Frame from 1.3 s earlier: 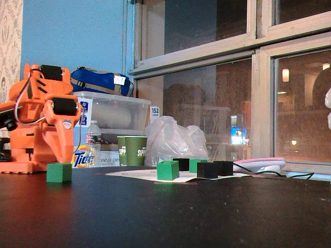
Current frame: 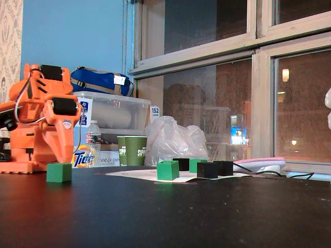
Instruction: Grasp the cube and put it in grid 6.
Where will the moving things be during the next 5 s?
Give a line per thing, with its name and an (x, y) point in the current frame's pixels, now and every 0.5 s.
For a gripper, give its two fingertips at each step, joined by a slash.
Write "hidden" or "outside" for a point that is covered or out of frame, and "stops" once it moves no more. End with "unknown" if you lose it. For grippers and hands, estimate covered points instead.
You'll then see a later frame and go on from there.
green cube: (59, 173) (59, 173) (59, 173) (59, 173) (59, 173) (59, 173) (59, 173) (59, 173) (56, 173) (47, 173) (55, 157)
orange robot gripper: (64, 166)/(68, 166) (64, 166)/(68, 166) (70, 167)/(73, 168) (70, 138)/(73, 138) (59, 135)/(73, 133) (51, 120)/(73, 120) (43, 140)/(67, 142) (45, 156)/(72, 157) (45, 166)/(71, 168) (44, 173)/(64, 175) (52, 157)/(71, 157)

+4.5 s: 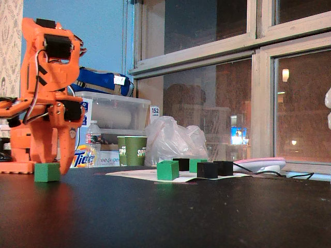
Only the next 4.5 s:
green cube: (47, 173) (55, 157) (100, 96) (143, 136) (148, 152) (157, 168) stops
orange robot gripper: (44, 173)/(64, 175) (52, 157)/(71, 157) (92, 93)/(113, 98) (133, 130)/(154, 140) (139, 150)/(158, 153) (139, 157)/(161, 157) (90, 153)/(100, 154) (58, 159)/(61, 159) (56, 163)/(60, 164) (56, 163)/(59, 164)

